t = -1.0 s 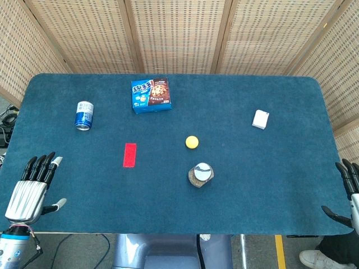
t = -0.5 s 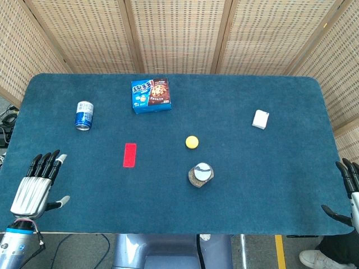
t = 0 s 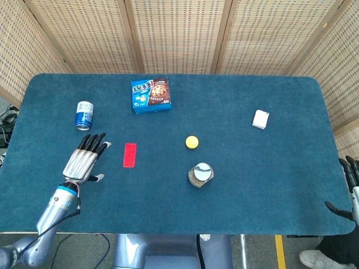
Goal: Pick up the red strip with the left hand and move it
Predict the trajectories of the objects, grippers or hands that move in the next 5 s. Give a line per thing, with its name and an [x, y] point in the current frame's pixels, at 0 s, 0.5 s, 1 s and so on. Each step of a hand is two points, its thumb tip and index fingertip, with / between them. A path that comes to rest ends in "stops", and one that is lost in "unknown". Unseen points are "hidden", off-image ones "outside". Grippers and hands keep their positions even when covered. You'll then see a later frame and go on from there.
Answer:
left robot hand: [103, 175]/[111, 144] [117, 170]/[123, 146] [125, 169]/[129, 149] [126, 167]/[128, 148] [129, 157]/[132, 140] [126, 163]/[130, 147] [124, 166]/[126, 157] [123, 167]/[125, 159] [125, 166]/[126, 160] stops

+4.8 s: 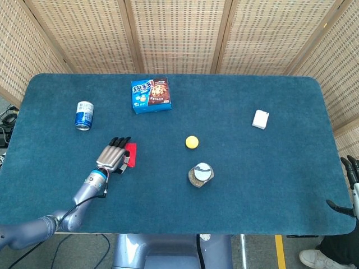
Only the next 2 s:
red strip: [130, 155] [130, 154] [132, 144] [144, 131] [165, 174]
left robot hand: [126, 165]/[126, 163] [125, 162]/[125, 160] [130, 140]/[130, 137] [140, 132]/[140, 129] [158, 173]/[158, 170]

